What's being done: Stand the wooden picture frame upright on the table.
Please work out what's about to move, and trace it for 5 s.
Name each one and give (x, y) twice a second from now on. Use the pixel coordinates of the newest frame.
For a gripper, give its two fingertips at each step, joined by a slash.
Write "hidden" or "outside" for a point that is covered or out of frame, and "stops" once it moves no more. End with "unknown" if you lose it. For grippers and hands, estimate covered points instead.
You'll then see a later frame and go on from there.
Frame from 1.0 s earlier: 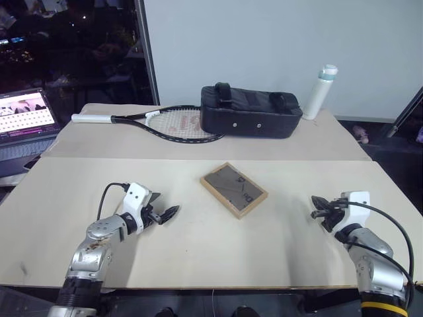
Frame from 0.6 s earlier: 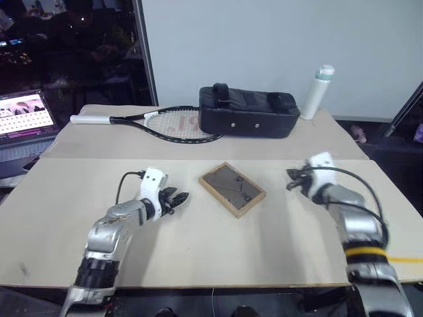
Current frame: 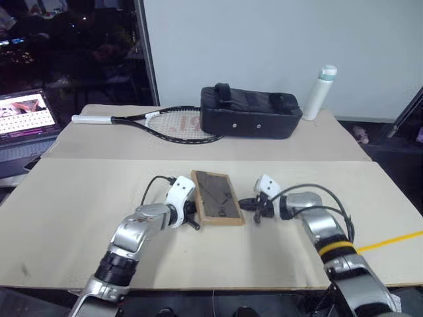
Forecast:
wooden picture frame: (217, 197) (204, 204) (215, 204) (208, 203) (205, 203) (207, 203) (208, 203) (208, 202) (212, 188) (219, 153) (220, 158)
left gripper: (204, 209)/(202, 206) (157, 206)/(155, 205) (171, 203)/(169, 201) (180, 203)/(176, 203) (177, 207)/(170, 212) (186, 206)/(177, 215) (196, 207)/(185, 218) (201, 213)/(192, 222) (201, 203)/(195, 209) (206, 180)/(200, 187) (210, 184)/(203, 190)
right gripper: (238, 204)/(239, 201) (241, 209)/(243, 207) (239, 217)/(240, 214) (239, 216)/(240, 211) (245, 213)/(247, 205) (237, 215)/(238, 210) (230, 217)/(231, 215) (230, 215)/(231, 213) (249, 207)/(251, 199) (243, 168)/(253, 154) (233, 168)/(242, 154)

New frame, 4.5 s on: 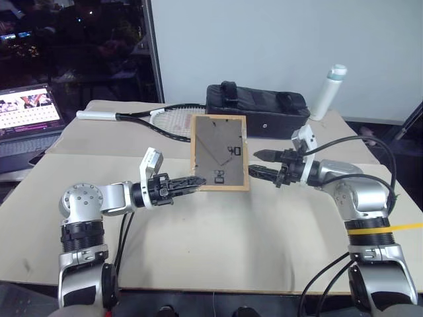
wooden picture frame: (219, 153) (220, 158) (221, 163) (223, 168) (214, 164) (227, 181) (229, 184) (236, 173) (244, 161) (243, 166) (242, 169)
left gripper: (206, 180)/(200, 187) (210, 184)/(203, 190) (213, 188)/(206, 193) (213, 192)/(207, 197) (206, 182)/(200, 188) (211, 193)/(204, 205) (211, 194)/(204, 207) (193, 204)/(184, 204) (176, 213)/(165, 202) (179, 209)/(167, 194) (178, 209)/(164, 196)
right gripper: (243, 168)/(253, 154) (233, 168)/(242, 154) (223, 169)/(231, 155) (223, 184)/(231, 163) (265, 166)/(278, 144) (254, 157)/(250, 185) (247, 160)/(249, 178) (245, 171)/(249, 180) (243, 181)/(249, 181) (236, 198)/(243, 194) (273, 216)/(289, 204)

